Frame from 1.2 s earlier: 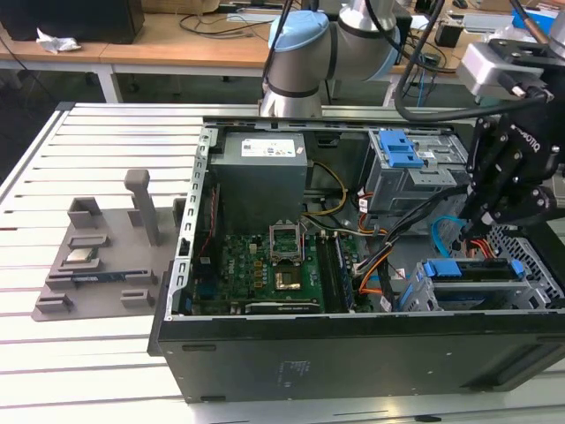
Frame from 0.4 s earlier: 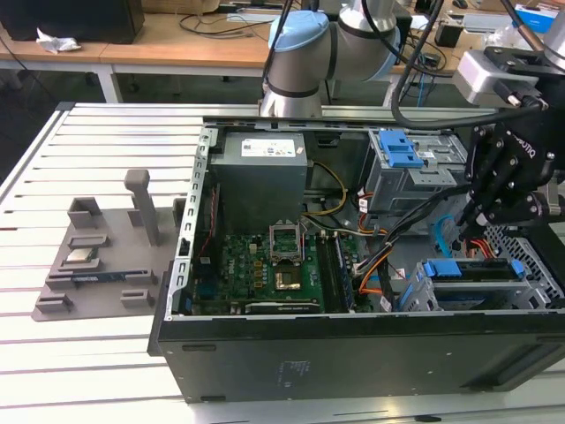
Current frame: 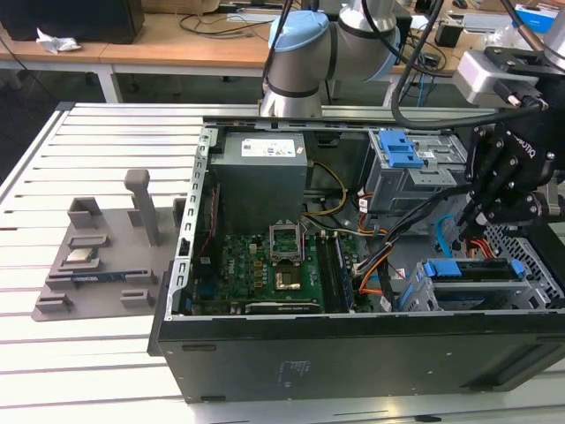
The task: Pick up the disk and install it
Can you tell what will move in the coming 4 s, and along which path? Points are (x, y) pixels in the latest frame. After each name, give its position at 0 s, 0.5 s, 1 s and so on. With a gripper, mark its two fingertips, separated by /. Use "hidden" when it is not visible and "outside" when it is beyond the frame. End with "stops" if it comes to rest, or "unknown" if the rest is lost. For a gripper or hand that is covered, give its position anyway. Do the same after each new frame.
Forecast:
blue SATA cable: (444, 233) (447, 236) (451, 237) (453, 238) (455, 239) stops
black robot gripper: (458, 228)/(464, 238) (461, 238)/(468, 248) (464, 246)/(471, 256) (468, 251)/(475, 260) (470, 253)/(477, 263) (470, 255)/(477, 265) (473, 249)/(480, 259) (478, 238)/(485, 247) (481, 229)/(489, 238)

